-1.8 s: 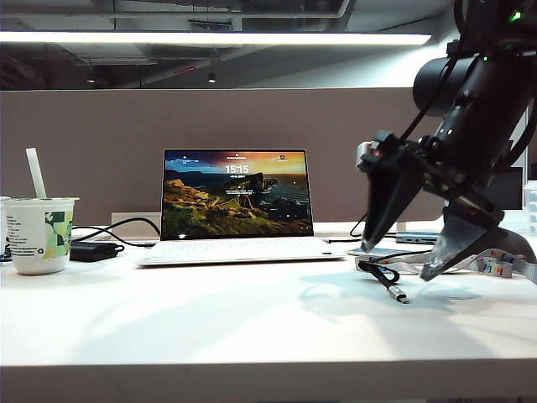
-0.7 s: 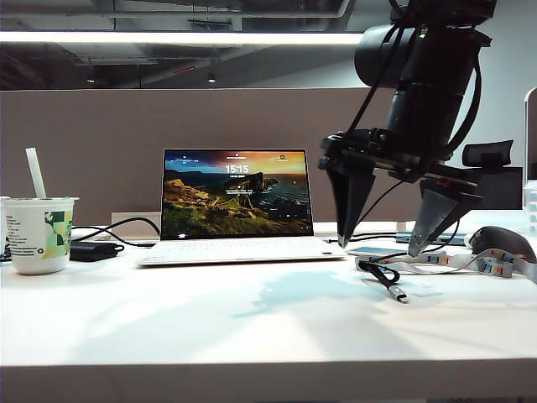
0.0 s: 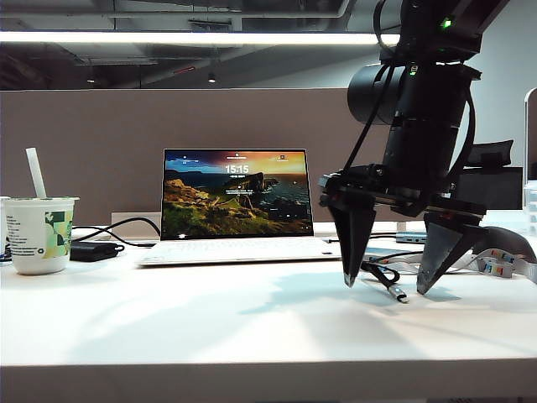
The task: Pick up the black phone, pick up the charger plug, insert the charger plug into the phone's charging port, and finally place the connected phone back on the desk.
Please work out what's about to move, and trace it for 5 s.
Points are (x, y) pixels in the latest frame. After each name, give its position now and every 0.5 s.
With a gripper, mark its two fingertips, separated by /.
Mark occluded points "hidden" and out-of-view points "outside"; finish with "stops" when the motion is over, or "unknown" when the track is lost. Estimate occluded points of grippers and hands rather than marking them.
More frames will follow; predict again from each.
silver charger plug with black cable: (397, 293) (397, 293) (390, 293) (373, 293) (373, 293) (373, 293) (373, 293) (373, 293) (372, 293) stops
robot's right gripper: (345, 289)/(419, 298) (378, 296)/(411, 299) (384, 288)/(388, 289) (363, 290)/(388, 295) (342, 281)/(380, 289) (335, 258)/(381, 267) (350, 284)/(396, 286) (345, 293)/(391, 294) (347, 296)/(390, 297) (351, 302)/(388, 300) (364, 301)/(370, 301)

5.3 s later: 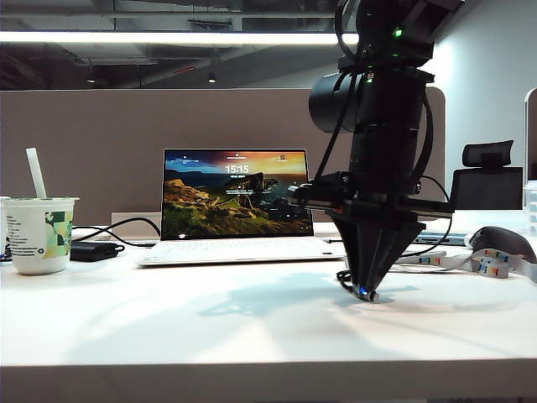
silver charger plug with black cable: (367, 293) (365, 236) hidden hidden hidden hidden hidden hidden hidden hidden hidden
robot's right gripper: (357, 301)/(363, 301) (355, 198)/(360, 200) (353, 0)/(357, 4) outside outside outside stops

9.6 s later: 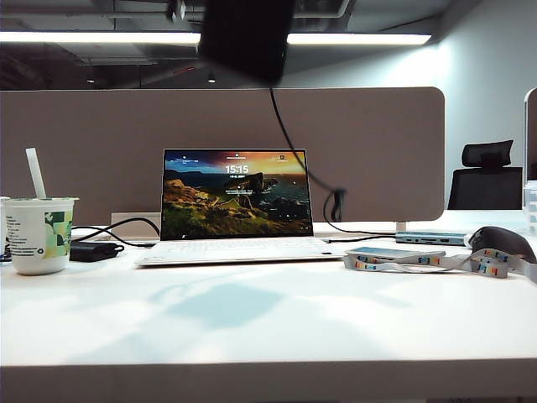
silver charger plug with black cable: hidden (298, 87) (342, 166) (359, 243) (346, 253) (342, 262) stops
black phone: (248, 25) (271, 148) (308, 234) (301, 263) (293, 271) (287, 285) stops
robot's left gripper: outside (298, 127)/(301, 123) (340, 217)/(343, 214) (338, 262)/(342, 259) (320, 272)/(337, 263) (293, 270)/(343, 249) (269, 180)/(284, 175) (211, 38)/(213, 36) outside (104, 15)/(106, 14) (104, 65)/(106, 64)
robot's right gripper: outside outside outside outside outside outside outside outside outside outside (507, 16)/(515, 17)

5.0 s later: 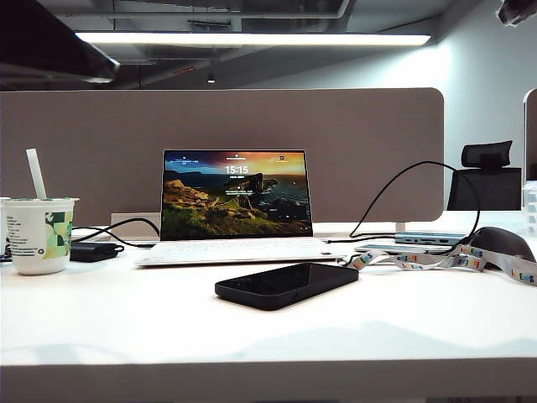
robot's left gripper: (104, 66)/(105, 64) (25, 34)/(26, 34) outside outside outside stops
robot's right gripper: (507, 16)/(515, 17) (508, 18)/(516, 19) (508, 19)/(516, 19) (508, 18)/(516, 19) (508, 18)/(516, 19) (517, 40)/(526, 41) outside outside outside outside outside

